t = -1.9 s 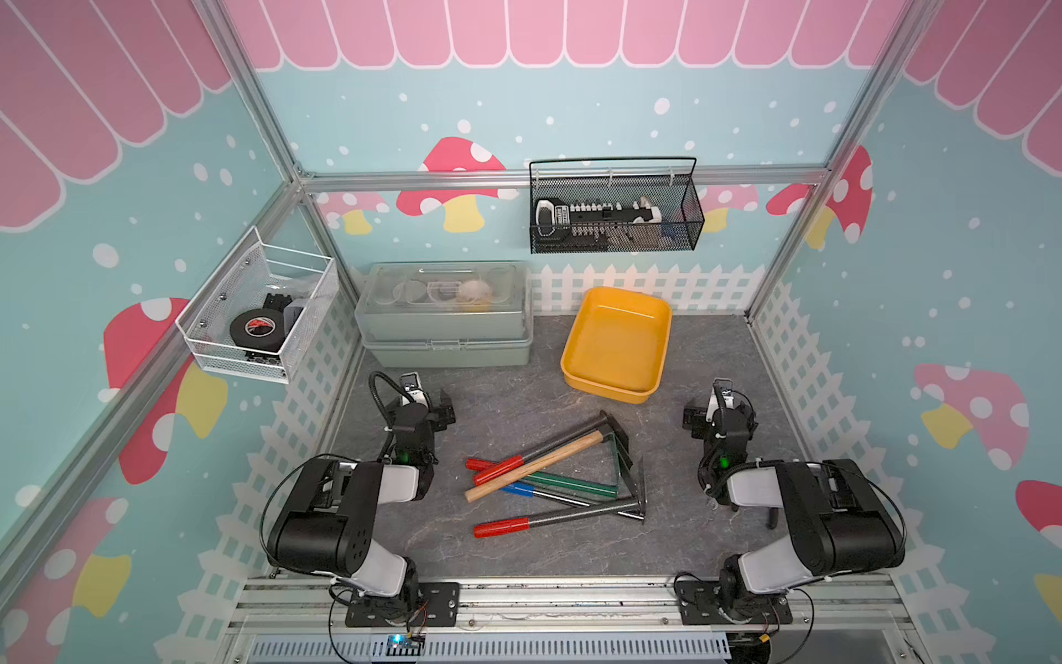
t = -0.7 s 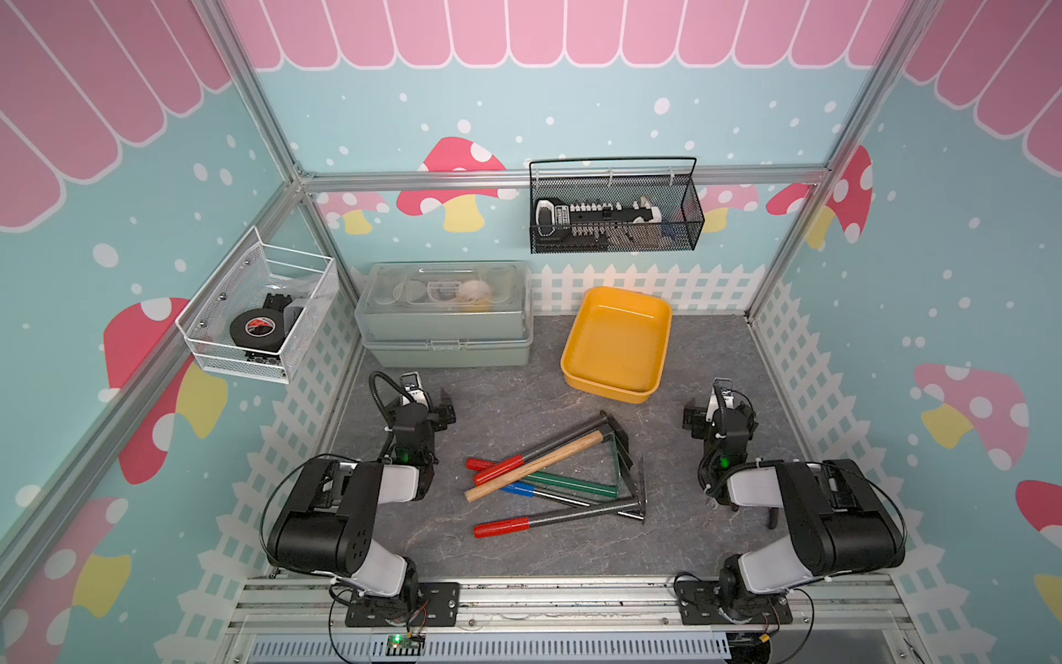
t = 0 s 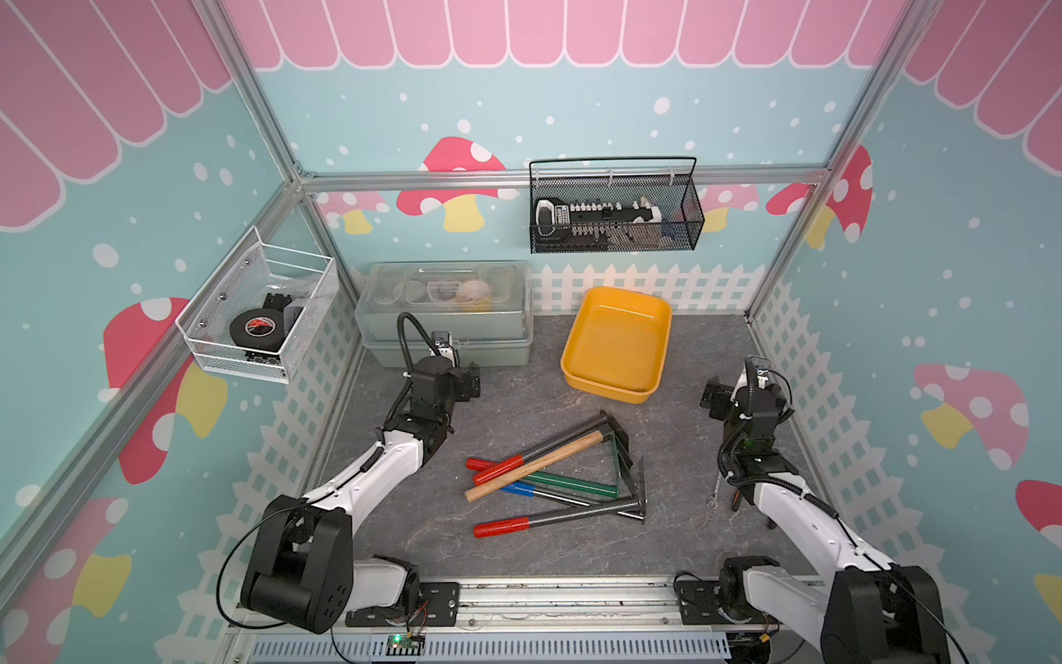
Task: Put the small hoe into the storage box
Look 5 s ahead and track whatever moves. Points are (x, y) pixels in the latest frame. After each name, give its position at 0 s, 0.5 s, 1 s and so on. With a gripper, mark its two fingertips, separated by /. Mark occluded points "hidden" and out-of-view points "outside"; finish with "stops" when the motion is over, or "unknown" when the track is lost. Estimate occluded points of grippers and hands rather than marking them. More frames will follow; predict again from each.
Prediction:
black hoe with red grip: (551, 445) (551, 445) (551, 445) (551, 445) (551, 445) (551, 444) (549, 438) (548, 434) (548, 432) (544, 430) (538, 426)
robot's left gripper: (432, 365)/(473, 366) (478, 389)/(514, 405) (507, 408)/(535, 429) (525, 425)/(547, 446) (529, 436)/(547, 453) (535, 438)/(549, 454) (534, 440)/(545, 452) (536, 441)/(542, 450) (537, 442)/(541, 447) (535, 432)/(539, 438) (527, 433)/(531, 439)
robot's right gripper: (718, 378)/(765, 389) (698, 404)/(742, 414) (673, 422)/(715, 429) (659, 426)/(700, 431) stops

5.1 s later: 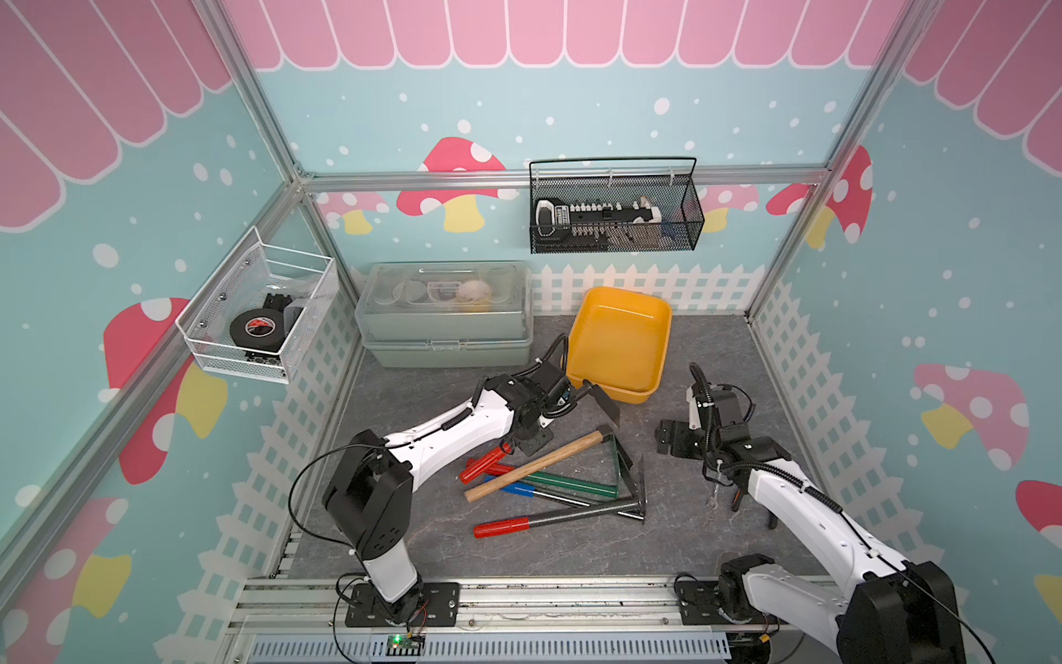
yellow plastic storage box: (617, 344) (617, 344) (617, 344) (618, 344) (620, 345) (619, 345) (606, 351) (604, 362) stops
black hoe with red grip: (538, 425) (554, 400) (582, 380) (590, 373) (588, 372) (585, 374) (580, 378) (580, 371) (585, 367) stops
robot's left gripper: (526, 432)/(531, 438) (542, 411)/(548, 416) (571, 392)/(577, 397) (583, 385)/(589, 389) (579, 385)/(585, 388) (575, 386)/(581, 390) (568, 390)/(574, 394) (566, 386)/(572, 390) (570, 387)/(577, 389) stops
robot's right gripper: (657, 432)/(697, 437) (657, 432)/(697, 437) (657, 432)/(697, 437) (655, 413)/(689, 422) (650, 387)/(671, 396) (645, 377)/(660, 383) (649, 383)/(655, 385) (652, 393)/(656, 394) (652, 400)/(661, 403) (650, 399)/(671, 404) (653, 396)/(676, 402)

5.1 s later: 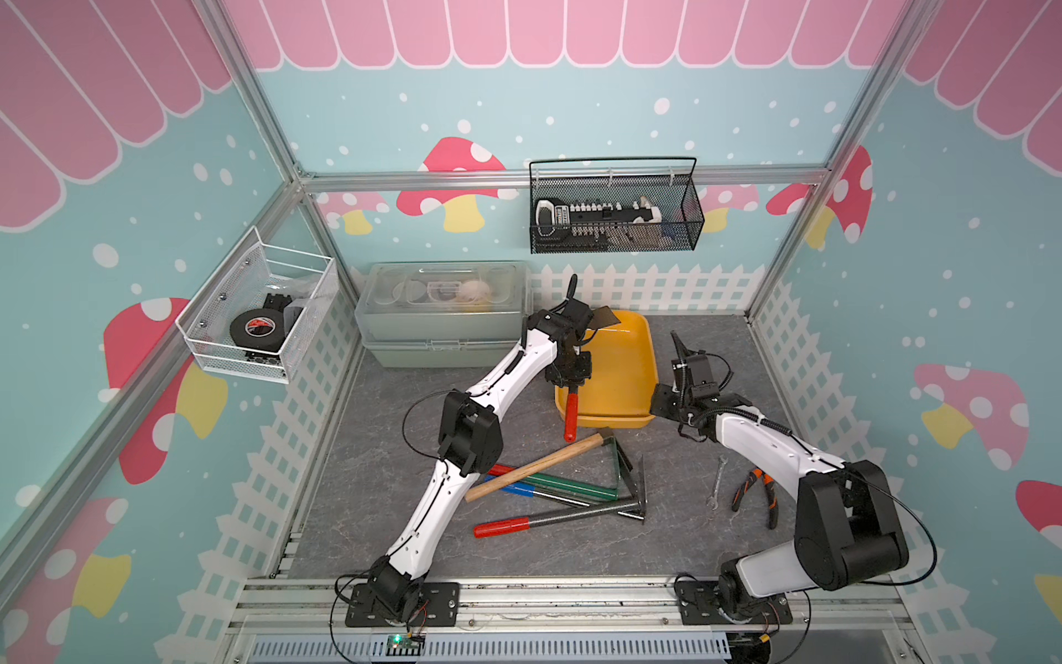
robot's left gripper: (574, 384)/(581, 384) (575, 377)/(581, 376) (574, 383)/(580, 381) (573, 382)/(580, 380) (575, 378)/(584, 375) (571, 372)/(585, 369) (559, 367)/(576, 370) (548, 407)/(563, 417) (537, 449)/(550, 461) (542, 451)/(554, 463) (542, 458)/(554, 470)
robot's right gripper: (653, 398)/(676, 404) (654, 402)/(677, 408) (654, 402)/(677, 408) (653, 403)/(677, 408) (654, 405)/(678, 411) (651, 404)/(684, 410) (646, 404)/(680, 408) (641, 415)/(674, 416) (639, 423)/(671, 424) stops

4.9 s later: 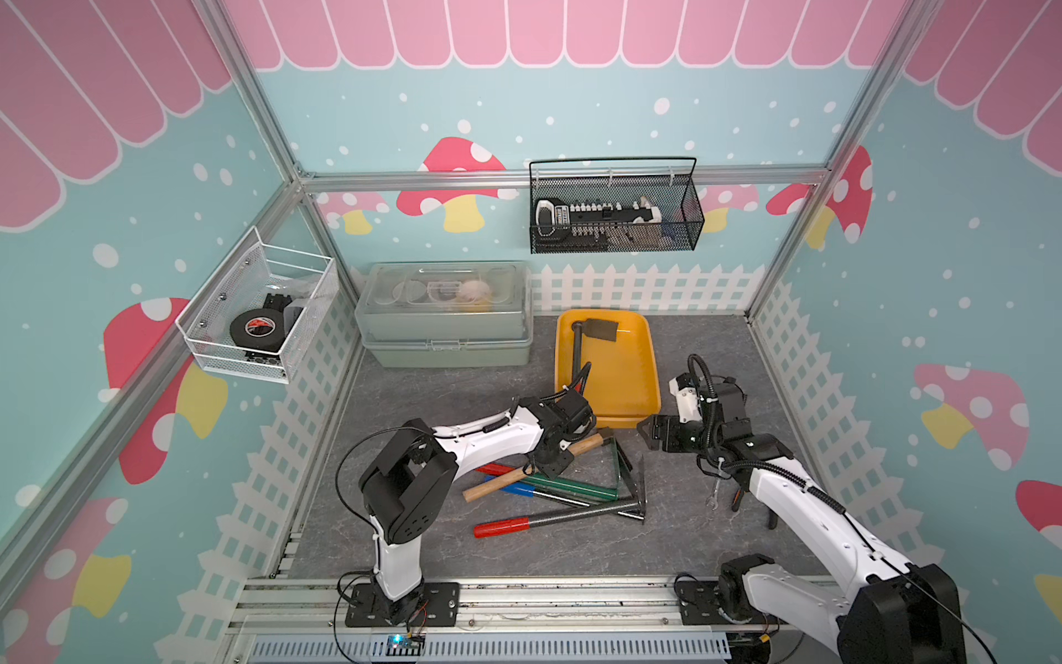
wooden-handled hoe: (546, 461) (546, 461) (548, 463) (551, 465) (553, 462) (556, 455) (556, 448) (556, 443) (564, 427) (590, 402) (606, 387)
robot's left gripper: (542, 457)/(554, 469) (545, 459)/(555, 470) (546, 461)/(553, 470) (549, 463)/(554, 469) (553, 458)/(558, 465) (552, 454)/(558, 461) (553, 448)/(558, 455) (554, 440)/(560, 446) (561, 421)/(568, 426) (581, 397)/(588, 402) (595, 377)/(603, 381)

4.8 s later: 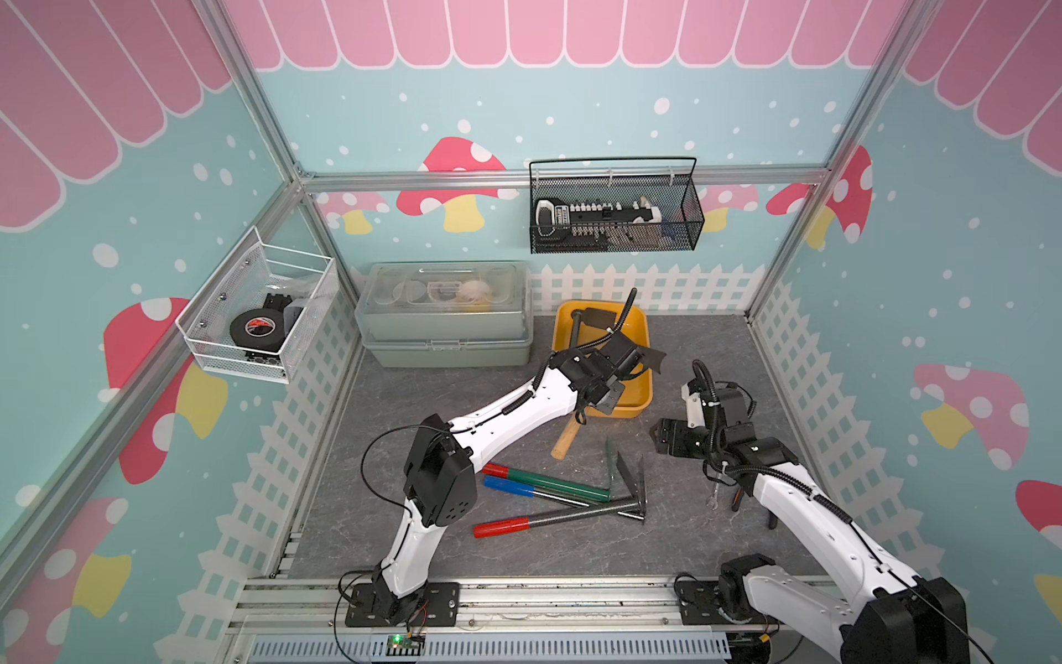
wooden-handled hoe: (604, 395) (609, 378) (605, 366) (598, 360) stops
robot's left gripper: (592, 386)/(599, 390) (598, 371)/(606, 374) (596, 368)/(603, 370) (590, 360)/(597, 361) (588, 363)/(595, 364) (581, 358)/(588, 359) stops

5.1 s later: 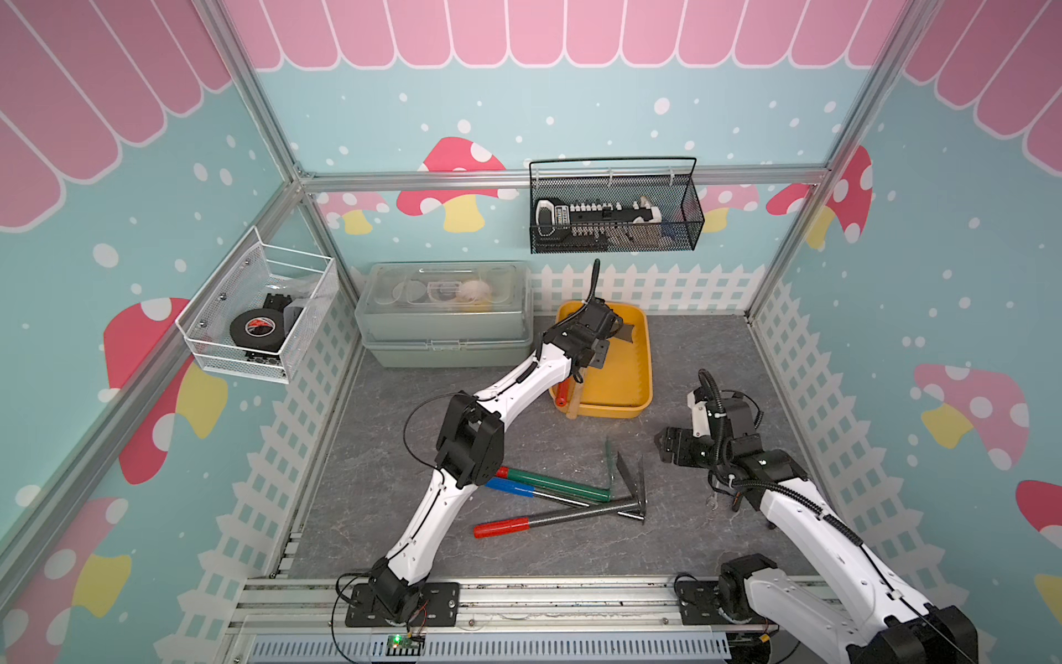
robot's left gripper: (580, 344)/(594, 348) (576, 368)/(590, 376) (557, 414)/(571, 424) (550, 450)/(564, 463) (550, 489)/(563, 505) (552, 512)/(564, 528) (551, 516)/(562, 532) (553, 515)/(563, 529) (558, 514)/(564, 523) (559, 511)/(563, 518) (563, 503)/(567, 511)

